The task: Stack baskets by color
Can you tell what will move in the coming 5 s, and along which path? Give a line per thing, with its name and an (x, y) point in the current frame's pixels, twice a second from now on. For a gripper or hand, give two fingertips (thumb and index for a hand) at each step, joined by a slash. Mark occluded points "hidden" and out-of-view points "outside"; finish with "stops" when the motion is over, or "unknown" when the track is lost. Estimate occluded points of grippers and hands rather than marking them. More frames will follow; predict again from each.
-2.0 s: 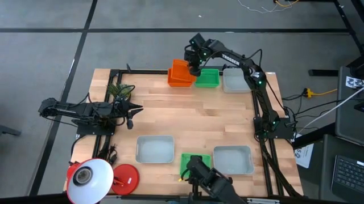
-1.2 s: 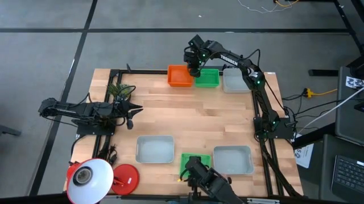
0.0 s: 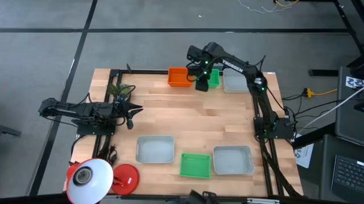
gray basket: (155, 149) (155, 149) (155, 149) (155, 149) (166, 139) (178, 129) (190, 119) (199, 117) (208, 115) stops
robot's left gripper: (143, 107)/(144, 109) (146, 104)/(147, 106) (159, 129)/(159, 130) (162, 145)/(162, 145) (179, 127)/(179, 127) (186, 119)/(186, 119) (166, 121)/(166, 121) (187, 116)/(187, 116) (186, 136)/(186, 136) (192, 159)/(192, 159) (195, 167)/(195, 167)
robot's right gripper: (199, 90)/(200, 87) (218, 99)/(218, 96) (221, 94)/(222, 91) (226, 100)/(227, 97) stops

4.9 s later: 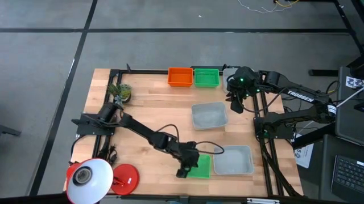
gray basket: (209, 115) (209, 115) (209, 114) (205, 111) (218, 115) (221, 116) (221, 116) (221, 116) (220, 116) (223, 109) (233, 83)
green basket: (196, 165) (189, 156) (174, 131) (174, 116) (182, 107) stops
robot's left gripper: (198, 167)/(198, 167) (185, 149)/(185, 149) (169, 125)/(169, 125) (178, 109)/(178, 109) (202, 110)/(202, 110) (182, 101)/(182, 101) (163, 93)/(163, 93) (156, 94)/(156, 94) (160, 109)/(160, 109) (169, 114)/(169, 114) (169, 114)/(169, 114)
robot's right gripper: (226, 101)/(227, 97) (226, 101)/(227, 97) (229, 103)/(230, 99) (230, 103)/(230, 100) (230, 103)/(230, 100) (227, 102)/(228, 98) (220, 102)/(221, 98) (218, 106)/(218, 102) (218, 108)/(218, 105) (221, 105)/(221, 105) (234, 61)/(234, 61)

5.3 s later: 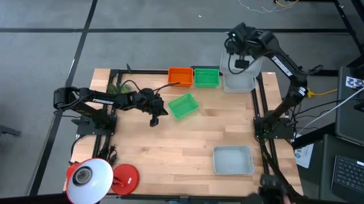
gray basket: (241, 63) (243, 65) (243, 69) (243, 74) (242, 76) (240, 75) (240, 73) (240, 71) (239, 70) (239, 71) (238, 73)
operator's hand: outside (282, 188)/(286, 180) (281, 185)/(286, 176) (279, 181)/(286, 171) (279, 178)/(286, 168) (279, 177)/(286, 167) (280, 178)/(287, 168) (281, 179)/(288, 169) stops
robot's right gripper: (241, 48)/(241, 48) (240, 56)/(240, 56) (243, 60)/(243, 60) (242, 65)/(242, 65) (239, 69)/(239, 69) (237, 66)/(237, 66) (240, 66)/(240, 66) (240, 62)/(240, 62) (236, 60)/(236, 60) (235, 63)/(235, 63) (237, 65)/(237, 65)

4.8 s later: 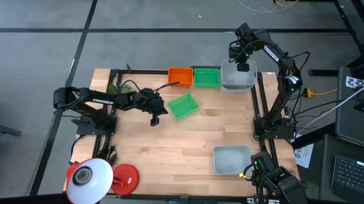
robot's right gripper: (236, 63)/(236, 63) (237, 67)/(237, 67) (236, 67)/(236, 66) (237, 68)/(237, 66) (236, 67)/(236, 67) (235, 69)/(235, 69) (237, 70)/(237, 67) (226, 64)/(227, 61) (218, 86)/(218, 84) (232, 115)/(232, 112) (236, 136)/(237, 133)

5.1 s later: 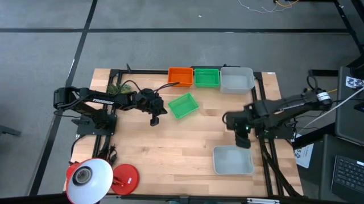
gray basket: (233, 160) (233, 160) (232, 160) (231, 159) (230, 159) (224, 123) (229, 89) (236, 76) stops
operator's hand: outside outside outside outside outside outside outside (272, 194)/(281, 196) (270, 194)/(274, 190) (270, 196)/(270, 187) (272, 197)/(271, 188)
robot's right gripper: (236, 141)/(236, 137) (233, 146)/(233, 142) (230, 148)/(230, 144) (228, 149)/(228, 146) (224, 148)/(224, 148) (218, 115)/(218, 115) (227, 76)/(227, 76) (232, 59)/(232, 59) (232, 65)/(232, 65) (234, 58)/(234, 58) (236, 64)/(236, 64)

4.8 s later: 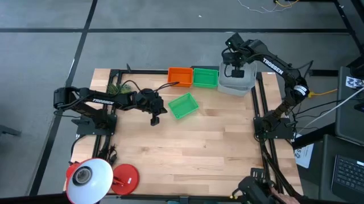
gray basket: (238, 75) (236, 78) (234, 80) (233, 82) (233, 83) (234, 82) (233, 80) (236, 79) (237, 78) stops
operator's hand: (272, 197)/(271, 188) outside outside outside outside outside outside (275, 202)/(279, 196) (275, 201)/(280, 195) outside outside
robot's right gripper: (235, 63)/(235, 63) (235, 67)/(235, 67) (233, 71)/(233, 71) (233, 72)/(234, 69) (229, 79)/(230, 76) (242, 87)/(244, 84) (244, 81)/(246, 78) (250, 78)/(253, 75) (253, 72)/(255, 70) (253, 69)/(255, 66) (232, 89)/(233, 87)

